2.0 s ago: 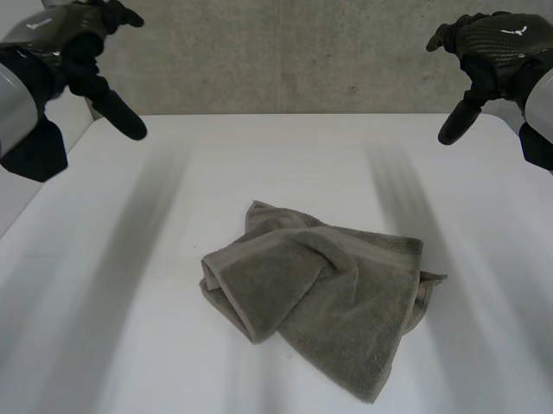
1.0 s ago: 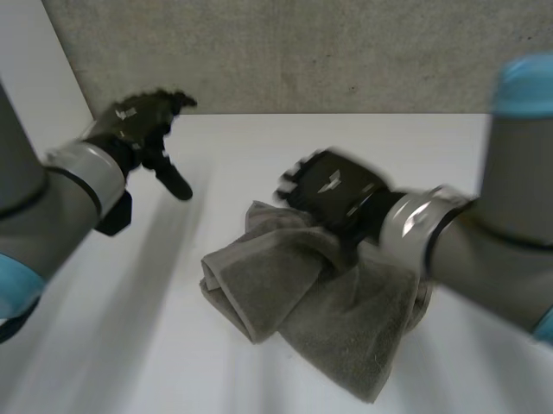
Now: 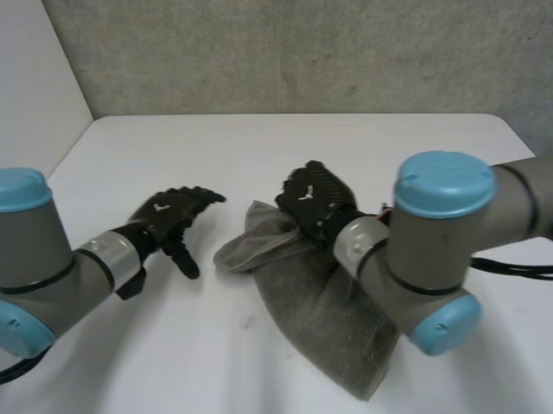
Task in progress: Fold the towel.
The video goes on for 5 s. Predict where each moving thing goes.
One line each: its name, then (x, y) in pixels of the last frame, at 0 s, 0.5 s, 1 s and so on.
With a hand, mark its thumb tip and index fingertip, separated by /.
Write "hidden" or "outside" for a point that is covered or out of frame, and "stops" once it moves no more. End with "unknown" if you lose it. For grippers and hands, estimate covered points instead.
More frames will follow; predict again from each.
gray towel: (333, 289) (346, 282) (332, 260) (311, 233) (297, 210) (298, 212) (300, 216) (300, 214) (300, 199) (302, 180) (281, 208)
left hand: (194, 274)/(222, 199) (241, 262)/(259, 217) (228, 259)/(241, 223) (201, 258)/(210, 225) (171, 249)/(179, 220) (159, 240)/(165, 220) (152, 236)/(159, 223) (155, 245)/(162, 227) (147, 243)/(157, 214) (101, 177)/(117, 142) (130, 214)/(151, 186)
right hand: (298, 231)/(281, 204) (395, 240)/(372, 207) (408, 248)/(386, 216) (399, 255)/(380, 227) (416, 263)/(397, 234) (440, 264)/(427, 236) (437, 266)/(429, 234) (441, 250)/(431, 231) (473, 201)/(463, 181) (522, 149)/(500, 120) (484, 212)/(447, 185)

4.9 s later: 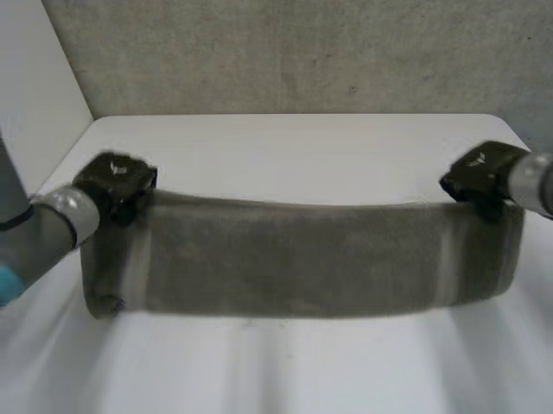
gray towel: (298, 257) (211, 13) (264, 194) (294, 229) (298, 235) (291, 224) (291, 224) (329, 229) (311, 233) (286, 235) (287, 238)
left hand: (130, 214)/(151, 186) outside (156, 210)/(165, 186) (110, 243)/(124, 223) (138, 210)/(152, 181) (160, 216)/(172, 158) (150, 222)/(162, 145) (151, 228)/(160, 147) (150, 230)/(157, 148) (151, 232)/(159, 150) (159, 224)/(166, 137)
right hand: (484, 212)/(447, 185) outside (398, 239)/(380, 214) (504, 270)/(462, 237) (445, 205)/(417, 179) (426, 179)/(407, 141) (443, 244)/(419, 195) (511, 227)/(491, 191) (360, 215)/(339, 187) (295, 228)/(267, 191) (336, 253)/(305, 209)

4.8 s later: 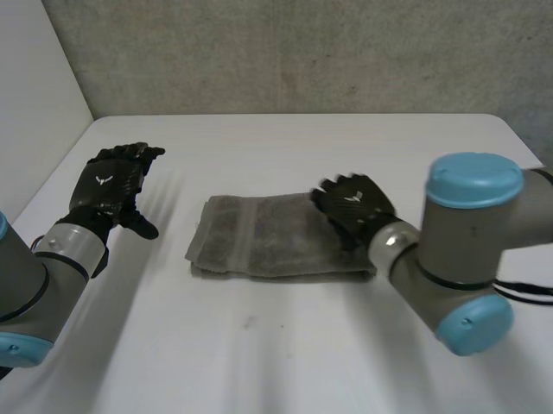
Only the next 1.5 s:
gray towel: (283, 236) (291, 239) (299, 242) (305, 245)
left hand: (154, 235)/(162, 152) (167, 208)/(173, 115) (181, 182)/(185, 79) (192, 161)/(194, 50)
right hand: (347, 245)/(315, 197) (320, 266)/(291, 227) (292, 287)/(266, 256) (270, 304)/(246, 280)

